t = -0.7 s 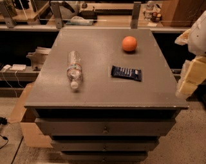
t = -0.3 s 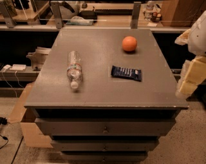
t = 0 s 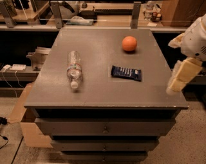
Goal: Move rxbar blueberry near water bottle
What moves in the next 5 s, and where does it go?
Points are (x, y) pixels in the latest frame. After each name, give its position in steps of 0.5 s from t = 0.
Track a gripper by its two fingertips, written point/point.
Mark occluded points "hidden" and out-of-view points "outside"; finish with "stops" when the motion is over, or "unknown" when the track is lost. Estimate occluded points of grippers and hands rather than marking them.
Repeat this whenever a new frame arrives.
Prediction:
dark blue RXBAR snack bar: (126, 73) (126, 73) (126, 73) (126, 73) (126, 73) (126, 73) (126, 73) (126, 71) (126, 68) (122, 62) (112, 60)
robot gripper: (170, 92)/(169, 44) (144, 83)/(146, 46) (125, 79)/(129, 48) (120, 83)/(125, 55) (117, 86)/(124, 59) (117, 85)/(123, 63) (117, 79)/(121, 65) (118, 74)/(119, 65) (118, 71)/(119, 62) (114, 66)/(115, 56) (105, 64)/(105, 54)

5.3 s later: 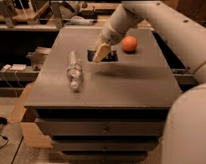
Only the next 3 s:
dark blue RXBAR snack bar: (103, 56) (97, 57) (95, 59) (95, 61) stops
robot gripper: (96, 61)/(96, 51) (91, 62)/(91, 53) (89, 64)/(89, 54) (89, 65)/(89, 56) (89, 65)/(88, 56) (91, 68)/(90, 52) (97, 69)/(96, 42)

